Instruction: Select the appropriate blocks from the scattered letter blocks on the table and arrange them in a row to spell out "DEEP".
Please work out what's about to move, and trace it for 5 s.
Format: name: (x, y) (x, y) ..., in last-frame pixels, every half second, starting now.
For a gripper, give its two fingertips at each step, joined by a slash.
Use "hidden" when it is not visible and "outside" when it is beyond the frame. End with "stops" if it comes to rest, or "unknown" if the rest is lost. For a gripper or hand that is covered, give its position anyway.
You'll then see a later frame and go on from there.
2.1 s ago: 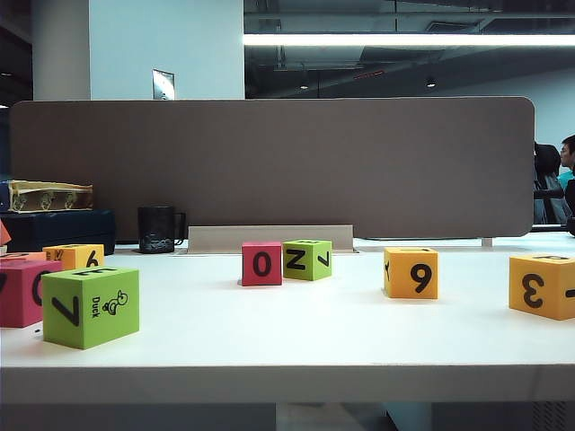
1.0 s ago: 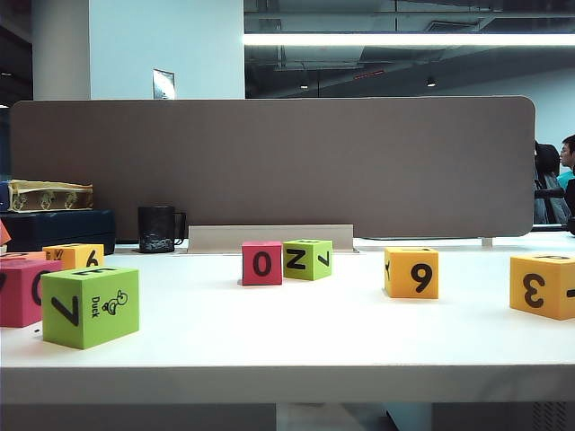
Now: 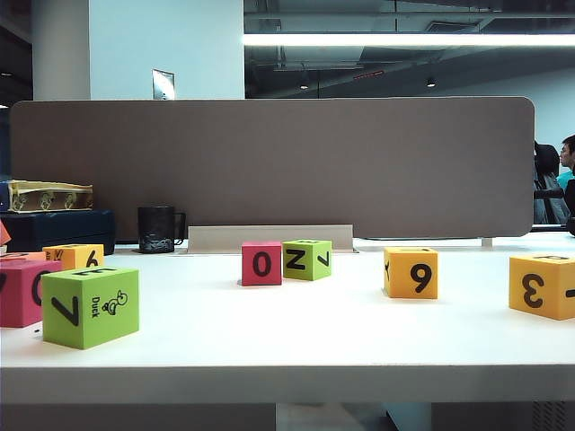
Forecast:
yellow alligator block: (74, 267) (74, 267) (74, 267) (74, 267) (74, 267) (74, 267) (74, 267) (74, 267) (73, 267) (72, 266) (84, 258)
robot's left gripper: outside outside outside (10, 19)/(12, 18) (29, 8)/(31, 7) (34, 57)/(36, 57) (59, 127)/(60, 126) (67, 167)/(91, 162) (63, 205)/(106, 205) (48, 250)/(101, 254) (49, 259)/(88, 262)
robot's right gripper: outside outside outside (476, 27)/(476, 27) (449, 17)/(449, 17) (434, 6)/(434, 6) (398, 39)/(398, 39) (296, 61)/(296, 61) (276, 33)/(276, 33) (289, 48)/(289, 48) (290, 48)/(290, 48)

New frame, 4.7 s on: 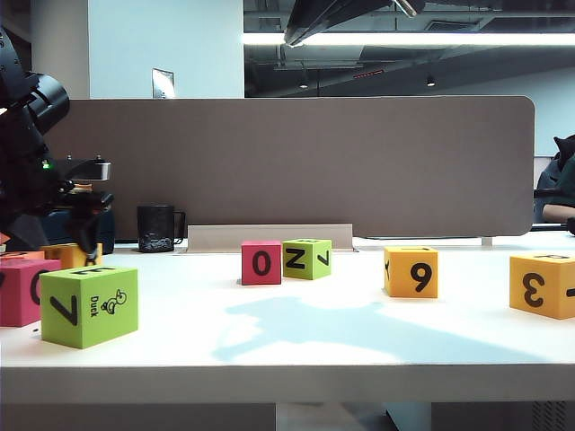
yellow alligator block: (72, 266) (94, 251) (136, 233) (196, 240) (214, 248) (226, 259) (232, 272) (233, 278) stops
robot's left gripper: (50, 254)/(93, 258) (66, 257)/(95, 258) (118, 226)/(149, 223) (180, 242)/(215, 234) (201, 249)/(240, 243) (203, 262)/(244, 255) (207, 276)/(264, 267) (205, 273)/(262, 266) (175, 180)/(222, 180) (154, 107)/(199, 104) (98, 163)/(144, 164)
robot's right gripper: (290, 48)/(290, 48) (290, 48)/(290, 48) (290, 49)/(290, 49) (294, 53)/(294, 53) (298, 58)/(298, 58) (304, 64)/(304, 64) (305, 65)/(305, 65) (305, 65)/(305, 65) (311, 69)/(311, 69) stops

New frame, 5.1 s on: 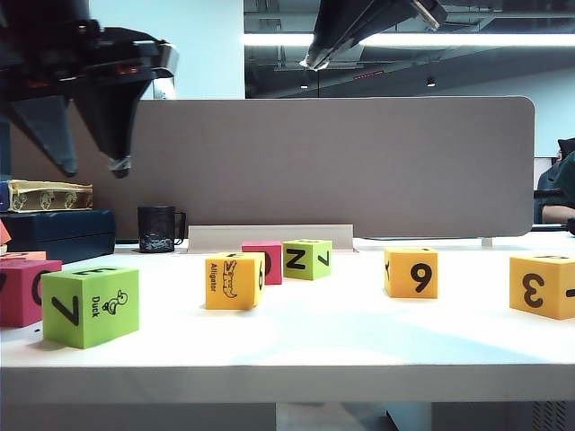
green duck block: (91, 307) (91, 307) (91, 307) (89, 305) (123, 286) (159, 268) (155, 265) (166, 278) (173, 281) stops
robot's left gripper: (76, 174)/(123, 175) (55, 240)/(119, 238) (63, 257)/(130, 262) (66, 294)/(111, 301) (106, 275)/(151, 275) (144, 270)/(188, 266) (135, 261)/(179, 256) (147, 277)/(190, 269) (144, 276)/(202, 266) (110, 206)/(163, 205) outside/(58, 223)

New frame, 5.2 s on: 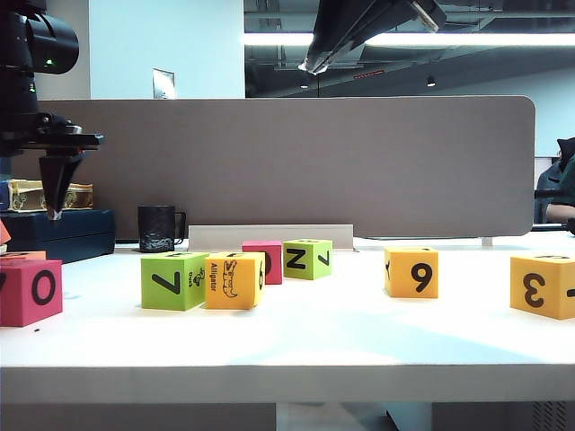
orange block with number 2: (13, 278) (13, 278) (13, 278) (12, 278) (54, 277) (102, 275) (117, 278) stops
robot's left gripper: outside/(54, 224) outside/(37, 226) outside/(40, 258) outside/(34, 277) (41, 280)/(88, 272) (89, 276)/(132, 270) (95, 275)/(141, 269) (93, 270)/(146, 263) (109, 205)/(157, 199) (186, 196)/(231, 183) (310, 166)/(356, 150)
robot's right gripper: (313, 75)/(313, 75) (285, 61)/(285, 61) (286, 61)/(286, 61) (284, 59)/(284, 59) (284, 59)/(284, 59) (286, 62)/(286, 62) (287, 62)/(287, 62) (287, 62)/(287, 62) (313, 79)/(313, 79) (412, 114)/(412, 114) (533, 131)/(533, 131)

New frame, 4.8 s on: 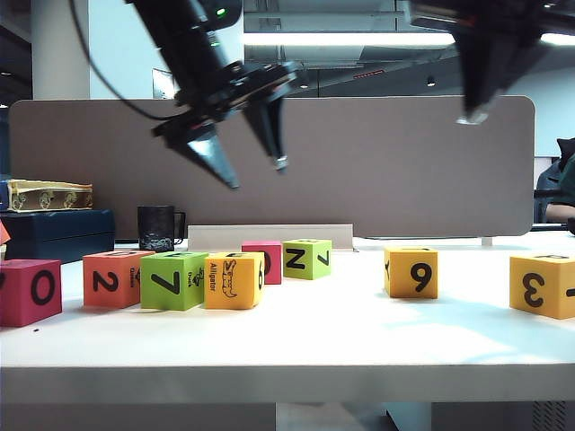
yellow block with number 3: (548, 286) (548, 286) (548, 286) (548, 286) (556, 290) (555, 283) (534, 277) (394, 222) (332, 224) (309, 250) (302, 272)
robot's left gripper: (235, 189)/(280, 173) (389, 171)/(437, 161) (463, 223)/(528, 215) (494, 246)/(568, 247) (523, 267)/outside (525, 263)/(573, 262) (511, 255)/(560, 254) (368, 161)/(410, 153) (304, 221)/(350, 213) (286, 234)/(332, 229) (276, 251)/(324, 249)
robot's right gripper: (473, 126)/(473, 126) outside outside outside outside outside outside outside outside outside (573, 104)/(573, 104)

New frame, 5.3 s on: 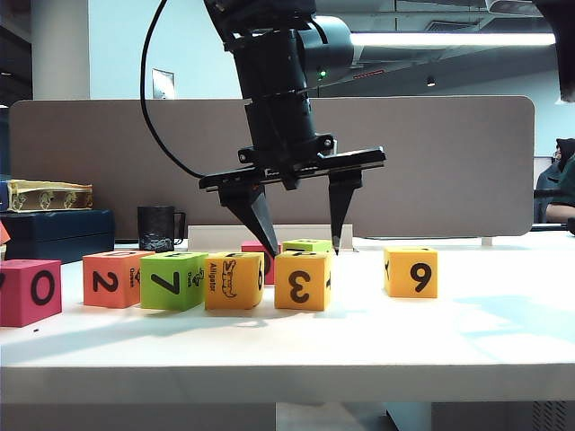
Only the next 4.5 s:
yellow alligator block: (234, 281) (222, 280) stops
yellow block with number 3: (303, 281) (298, 281) (295, 280) (295, 280) (295, 280) (295, 280) (293, 280) (284, 280) stops
robot's left gripper: (277, 257)/(334, 252) (241, 247)/(316, 242) (262, 160)/(319, 149) (174, 149)/(203, 149) (115, 157)/(117, 158) (91, 160)/(93, 160) (77, 160)/(79, 160) (56, 223)/(57, 223) (79, 273)/(81, 273) (99, 281)/(101, 280)
robot's right gripper: (572, 104)/(572, 104) (571, 103)/(571, 103) (545, 120)/(545, 120) (473, 193)/(473, 193) (379, 209)/(379, 209) (370, 264)/(370, 264) (334, 278)/(334, 278) (321, 281)/(321, 281) stops

